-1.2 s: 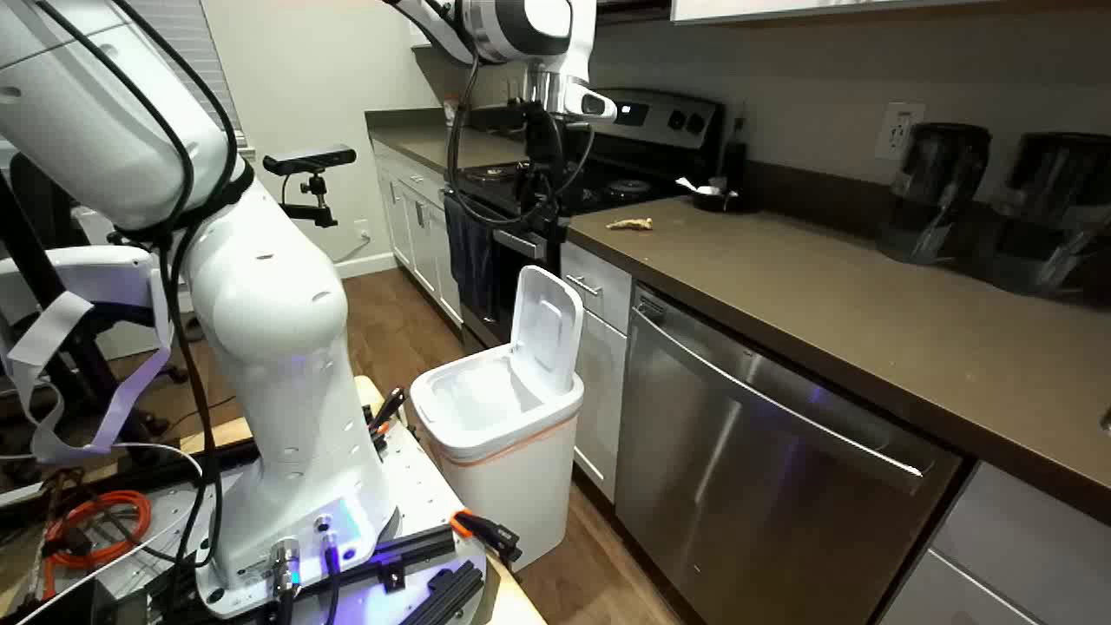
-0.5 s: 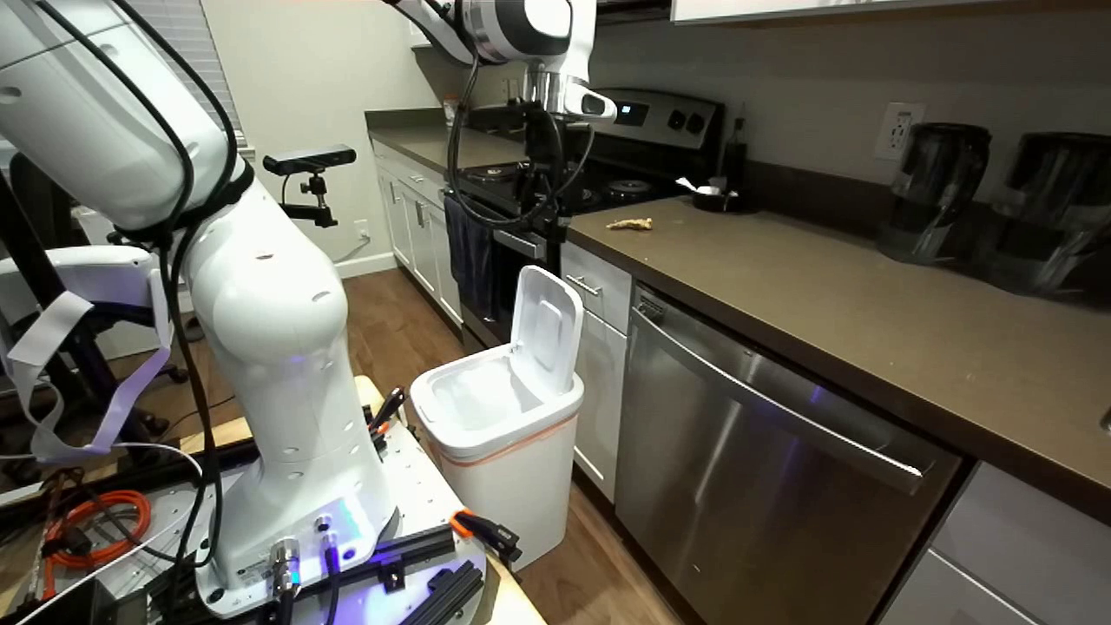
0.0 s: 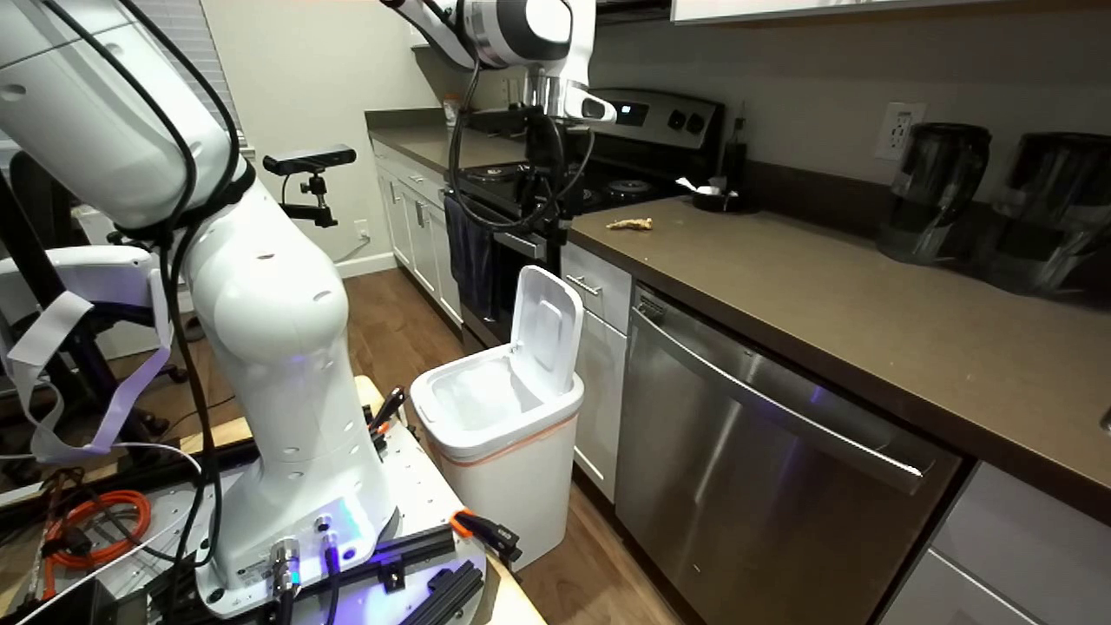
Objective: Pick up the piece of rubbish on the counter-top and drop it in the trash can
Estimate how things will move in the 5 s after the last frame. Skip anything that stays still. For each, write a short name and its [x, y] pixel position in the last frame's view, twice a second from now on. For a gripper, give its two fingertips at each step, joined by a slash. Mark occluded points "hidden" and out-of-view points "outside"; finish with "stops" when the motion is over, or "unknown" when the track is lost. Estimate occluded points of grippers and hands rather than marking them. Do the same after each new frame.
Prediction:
gripper: [558, 245]/[528, 236] [564, 259]/[533, 249] [577, 234]/[546, 225] [599, 233]/[569, 223] [615, 246]/[589, 234] [616, 232]/[590, 222] [615, 233]/[589, 222] [617, 228]/[593, 217] [632, 231]/[615, 223] [631, 226]/[625, 224] [622, 221]/[618, 220]

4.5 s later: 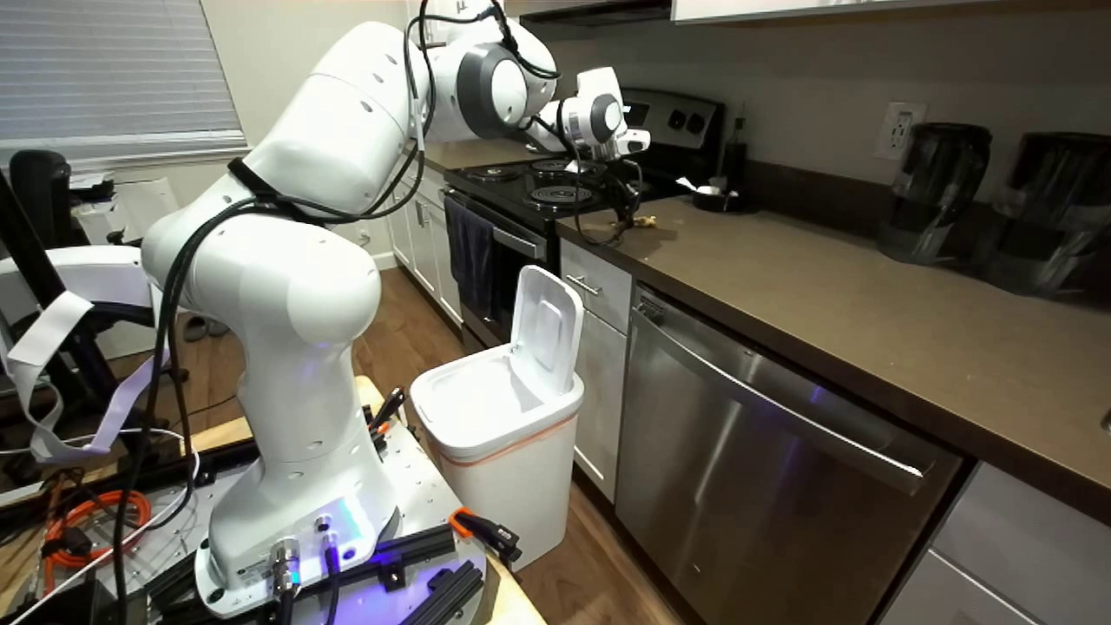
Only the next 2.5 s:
yellow crumpled wrapper: [634, 222] [624, 214] [600, 203] [570, 196] [531, 197] [505, 198]
gripper: [631, 226]/[625, 224] [621, 220]/[617, 219] [598, 203]/[594, 201] [561, 200]/[557, 198] [517, 214]/[513, 211] [497, 210]/[482, 201]

